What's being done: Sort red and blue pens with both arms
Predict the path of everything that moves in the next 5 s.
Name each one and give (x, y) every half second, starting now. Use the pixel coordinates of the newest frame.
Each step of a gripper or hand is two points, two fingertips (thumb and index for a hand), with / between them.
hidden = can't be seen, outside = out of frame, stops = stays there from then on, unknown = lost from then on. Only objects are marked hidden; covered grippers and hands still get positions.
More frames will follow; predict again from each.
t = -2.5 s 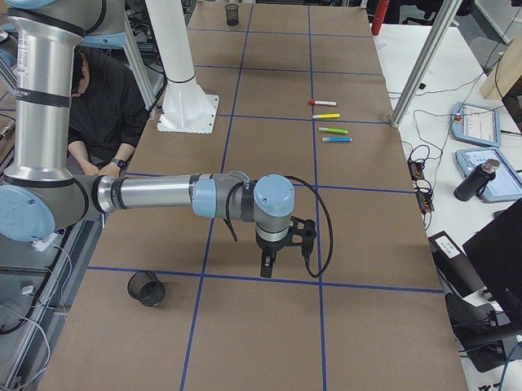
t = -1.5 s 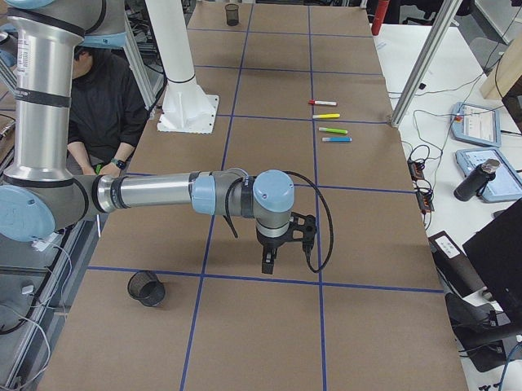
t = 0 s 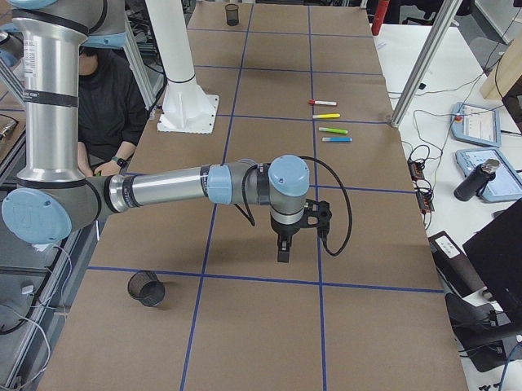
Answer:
robot's left gripper: outside outside/(302, 0) (316, 17)/(312, 23) (326, 40)/(321, 46) (328, 64)/(325, 72) (327, 88)/(325, 97) (322, 98)/(320, 107) (321, 102)/(320, 107) (320, 103)/(320, 106) (321, 103)/(320, 105) (326, 91)/(326, 93)
robot's right gripper: (286, 229)/(284, 257) (309, 202)/(310, 228) (320, 172)/(323, 194) (315, 159)/(321, 179) (314, 152)/(319, 172) (312, 149)/(317, 168) (311, 148)/(316, 168) (310, 150)/(315, 170) (311, 151)/(315, 171) (311, 152)/(315, 172) (311, 147)/(315, 167)

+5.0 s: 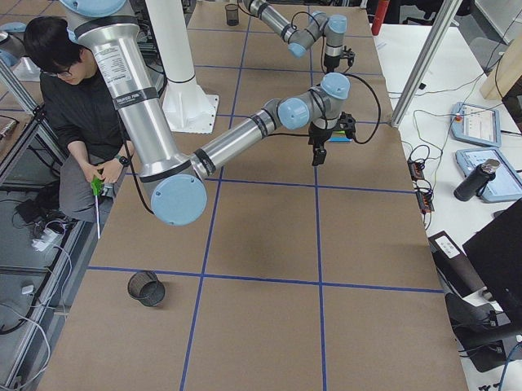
white pen with red cap: hidden hidden hidden (334, 22) (331, 19) (327, 15) stops
hand on the left: (102, 178)/(92, 183) (102, 178)/(92, 184) (101, 179)/(92, 185) (101, 179)/(92, 186) (102, 180)/(93, 187) (102, 181)/(93, 187) (102, 181)/(93, 188) (103, 181)/(93, 188) (97, 178)/(90, 189) (91, 174)/(86, 189) (64, 125)/(57, 124)
robot's left gripper: (327, 89)/(327, 91) (334, 59)/(334, 60) (335, 39)/(335, 40) (328, 23)/(328, 24) (323, 18)/(322, 19) stops
robot's right gripper: (311, 145)/(315, 164) (321, 125)/(323, 142) (329, 131)/(332, 146) (325, 127)/(328, 140) (325, 131)/(328, 143) (327, 136)/(330, 147) (329, 137)/(331, 146) (329, 135)/(331, 143) (330, 136)/(331, 142) stops

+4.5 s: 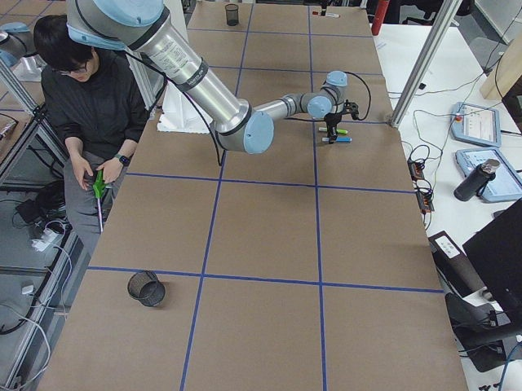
blue pen: (337, 139) (337, 140) (339, 137) (342, 133) (341, 146) (337, 166) (305, 196) (249, 233) (195, 256) (145, 253) (135, 261)
hand on the left: (91, 174)/(86, 189) (64, 125)/(57, 124) (52, 108)/(43, 104) (48, 109)/(38, 108) (49, 109)/(39, 109) (52, 110)/(43, 109) (59, 111)/(50, 111) (70, 112)/(60, 113) (74, 120)/(62, 121) (63, 137)/(52, 137) (64, 144)/(56, 145)
robot's left gripper: (322, 18)/(322, 19) (322, 18)/(322, 19) (322, 18)/(322, 19) (322, 18)/(322, 19) (321, 17)/(321, 18) (318, 14)/(317, 15) (312, 12)/(311, 13) (298, 9)/(297, 10) (285, 3)/(285, 4) outside/(285, 1) outside/(286, 0)
robot's right gripper: (330, 138)/(331, 144) (330, 140)/(331, 142) (330, 140)/(330, 142) (334, 135)/(335, 137) (336, 132)/(337, 134) (334, 160)/(335, 162) (301, 196)/(303, 199) (238, 240)/(238, 245) (183, 253)/(182, 259) (145, 248)/(142, 254) (131, 257)/(128, 262)

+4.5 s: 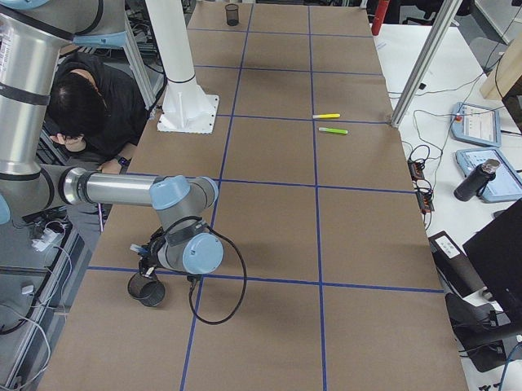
blue pen: (145, 253) (135, 261) (126, 268) hidden hidden hidden (147, 286) stops
hand on the left: (63, 137)/(52, 137) (64, 144)/(56, 145) (65, 152)/(59, 154) (74, 145)/(68, 146) (78, 149)/(73, 152) (80, 159)/(76, 163) (82, 168)/(78, 174) outside outside outside outside
robot's left gripper: outside/(285, 1) outside/(286, 0) outside/(287, 0) outside/(288, 0) outside/(287, 0) (279, 1)/(278, 2) outside/(262, 1) outside/(244, 0) outside outside (223, 3)/(225, 3)
robot's right gripper: (145, 248)/(142, 254) (131, 257)/(128, 262) (125, 261)/(121, 266) (125, 263)/(119, 270) (150, 259)/(130, 285) (186, 276)/(169, 305) (245, 280)/(230, 311) (284, 250)/(274, 279) (288, 241)/(279, 270) stops

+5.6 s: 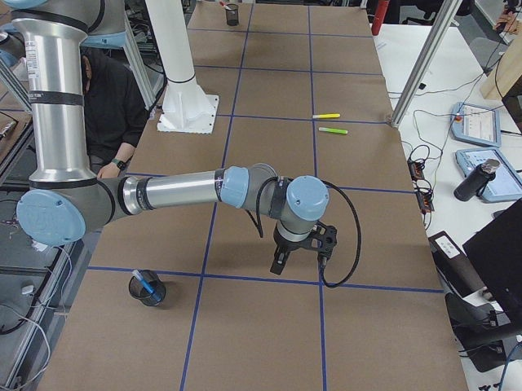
robot's left gripper: (223, 3)/(225, 4) outside/(234, 1) outside outside outside outside stops
robot's right gripper: (286, 239)/(276, 267) (287, 238)/(278, 266) (293, 231)/(286, 260) (299, 233)/(296, 263) (291, 248)/(286, 277) (288, 255)/(283, 284) (285, 256)/(276, 284) (270, 254)/(259, 281) stops

